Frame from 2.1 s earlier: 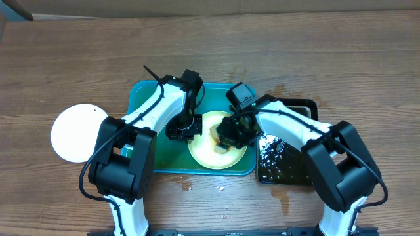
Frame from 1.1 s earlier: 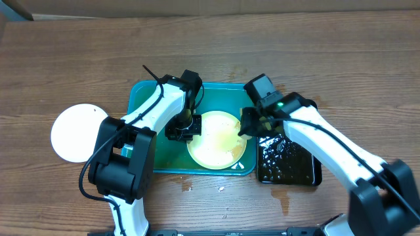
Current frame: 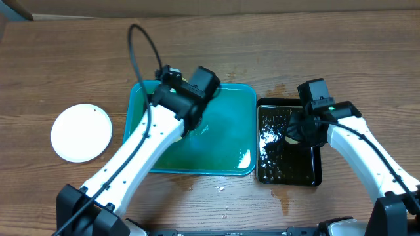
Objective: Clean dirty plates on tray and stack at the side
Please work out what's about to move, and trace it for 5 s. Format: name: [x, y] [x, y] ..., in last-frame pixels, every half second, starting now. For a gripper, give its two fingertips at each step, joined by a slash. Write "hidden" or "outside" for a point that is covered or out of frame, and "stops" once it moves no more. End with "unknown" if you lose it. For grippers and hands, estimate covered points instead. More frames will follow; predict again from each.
pale yellow plate: [175, 110] [171, 105] [167, 100] [158, 102] [133, 108] [95, 117] [82, 129] [81, 132] stops
robot's left gripper: [150, 106]/[150, 107] [155, 96]/[155, 96] [153, 96]/[153, 96] [152, 97]/[153, 97] [98, 110]/[98, 110] [60, 133]/[60, 133] [53, 152]/[69, 131] [78, 127]/[99, 108] [102, 150]/[135, 135] [109, 149]/[146, 145] [109, 155]/[148, 154]
robot's right gripper: [298, 134]/[298, 134] [291, 138]/[301, 138] [283, 138]/[309, 137] [283, 138]/[309, 137] [284, 138]/[309, 138] [284, 138]/[309, 138] [282, 139]/[311, 138] [276, 126]/[308, 126] [275, 129]/[307, 131] [294, 134]/[331, 136] [301, 136]/[338, 139]

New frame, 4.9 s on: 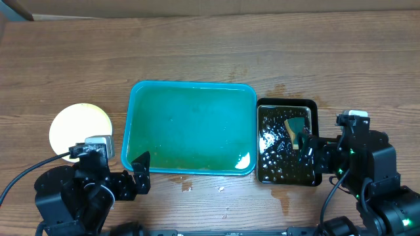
robot's left gripper: [109, 155]/[148, 154] [109, 155]/[148, 154] [110, 155]/[148, 154] [110, 155]/[148, 154] [110, 155]/[148, 154] [110, 155]/[148, 154] [110, 155]/[148, 154] [125, 146]/[162, 154] [131, 130]/[166, 140] [133, 136]/[166, 142] [133, 136]/[166, 142]
robot's right gripper: [301, 136]/[338, 139] [302, 137]/[340, 140] [327, 128]/[364, 133] [317, 127]/[350, 125] [305, 133]/[338, 132] stops

